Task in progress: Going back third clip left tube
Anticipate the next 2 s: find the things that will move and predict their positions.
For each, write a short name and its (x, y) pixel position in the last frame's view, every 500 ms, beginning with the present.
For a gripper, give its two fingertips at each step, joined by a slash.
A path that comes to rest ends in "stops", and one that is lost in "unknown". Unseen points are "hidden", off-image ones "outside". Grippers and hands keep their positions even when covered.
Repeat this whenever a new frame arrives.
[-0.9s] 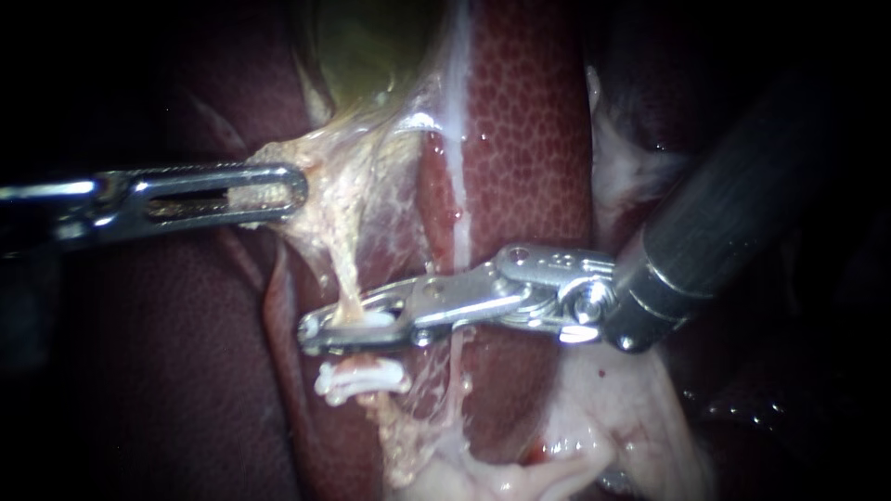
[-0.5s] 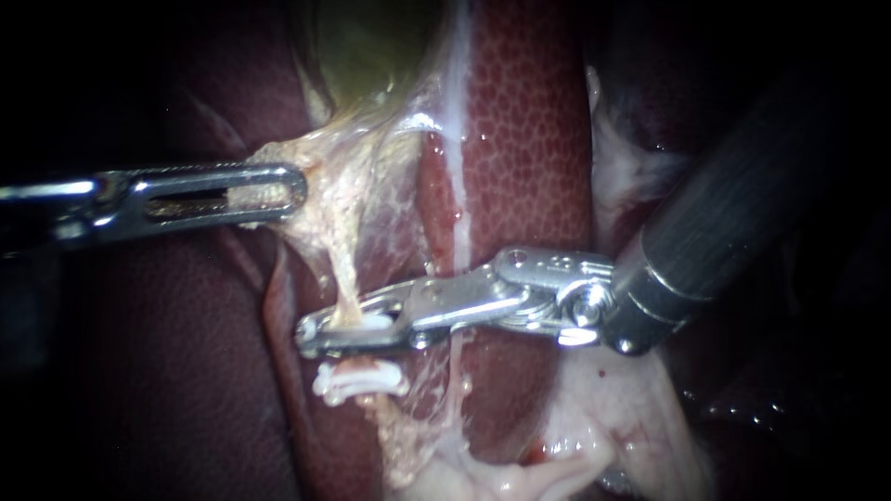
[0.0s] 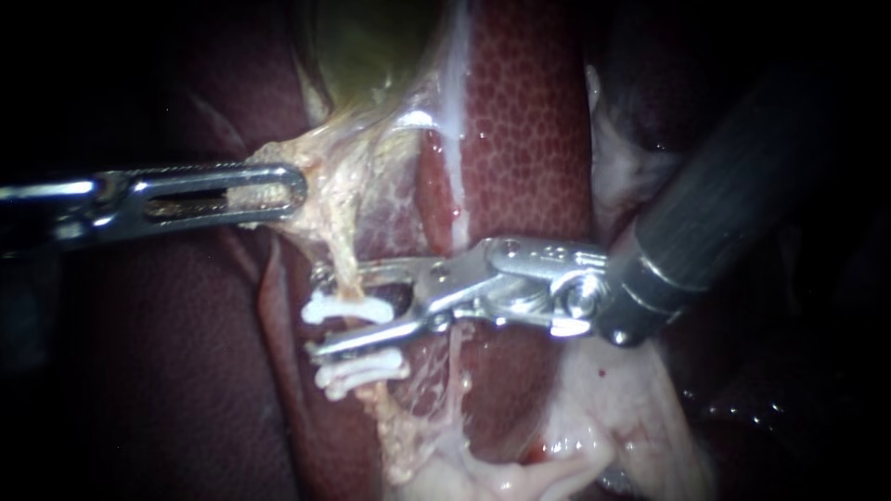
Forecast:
white surgical clip: (347, 309) (349, 315) (366, 314) (383, 314) (400, 313)
gallbladder with pale duct: (355, 153) (355, 154) (365, 160) (375, 165) (386, 170)
left gripper: (306, 189)/(301, 198) (303, 188)/(298, 196) (334, 194)/(328, 203) (364, 201)/(358, 210) (394, 207)/(388, 217)
right gripper: (313, 354)/(313, 271) (373, 342)/(369, 262) (430, 336)/(423, 251) (486, 329)/(477, 241) (543, 323)/(530, 231)

